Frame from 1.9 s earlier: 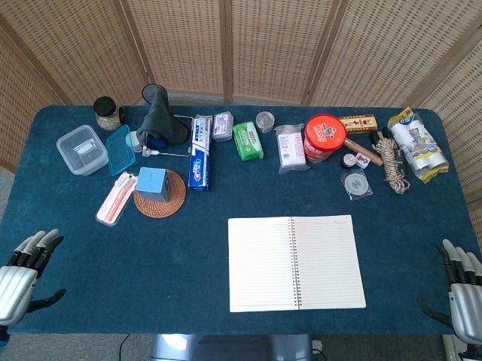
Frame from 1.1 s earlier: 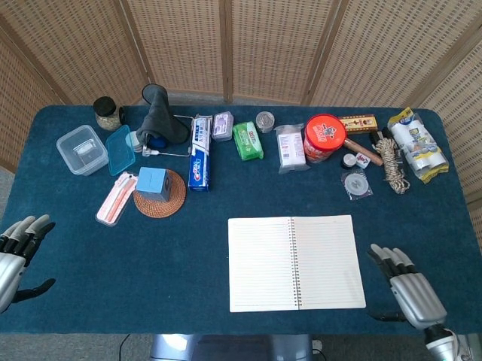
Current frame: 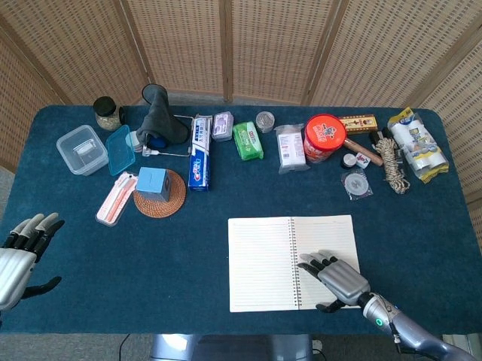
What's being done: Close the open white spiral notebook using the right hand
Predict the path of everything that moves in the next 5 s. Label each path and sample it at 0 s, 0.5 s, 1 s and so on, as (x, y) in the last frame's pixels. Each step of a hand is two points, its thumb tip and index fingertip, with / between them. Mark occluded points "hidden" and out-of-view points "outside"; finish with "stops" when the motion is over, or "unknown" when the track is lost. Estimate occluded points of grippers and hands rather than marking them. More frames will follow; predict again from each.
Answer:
white spiral notebook: (295, 263) (297, 264) (307, 268) (325, 273) (342, 279) (346, 281) stops
left robot hand: (60, 278)/(63, 221) (65, 279)/(69, 223) (69, 280)/(74, 224) (74, 279)/(80, 224) (78, 280)/(84, 224) (78, 280)/(84, 224) (77, 280)/(82, 225) (77, 282)/(82, 226) stops
right robot hand: (316, 306)/(297, 265) (325, 311)/(309, 269) (339, 317)/(327, 277) (358, 326)/(349, 285) (373, 336)/(368, 295) (377, 334)/(373, 290) (385, 335)/(383, 287) (401, 343)/(403, 294) (410, 344)/(412, 293) stops

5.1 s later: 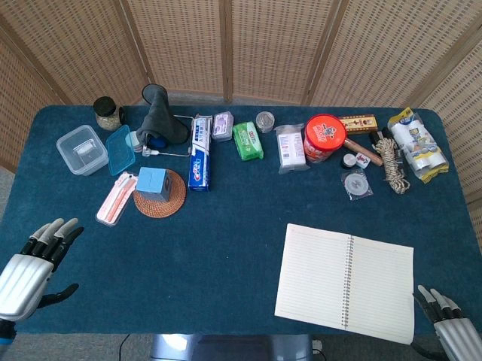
white spiral notebook: (347, 282) (347, 282) (347, 282) (344, 280) (335, 267) (316, 255) (292, 245) (272, 246) (265, 250) stops
left robot hand: (78, 285)/(83, 228) (78, 286)/(84, 229) (75, 285)/(80, 228) (73, 285)/(77, 228) (69, 285)/(72, 228) (64, 284)/(65, 226) (61, 284)/(61, 226) (60, 284)/(59, 226) (59, 283)/(57, 225) (63, 283)/(62, 225) (58, 283)/(56, 225)
right robot hand: (410, 342)/(413, 294) (419, 348)/(423, 298) (406, 344)/(407, 293) (401, 333)/(395, 308) (394, 308)/(383, 288) (378, 288)/(361, 248) (350, 267)/(335, 217) (305, 262)/(292, 217) (283, 266)/(266, 228) (281, 259)/(257, 221) (279, 246)/(255, 208)

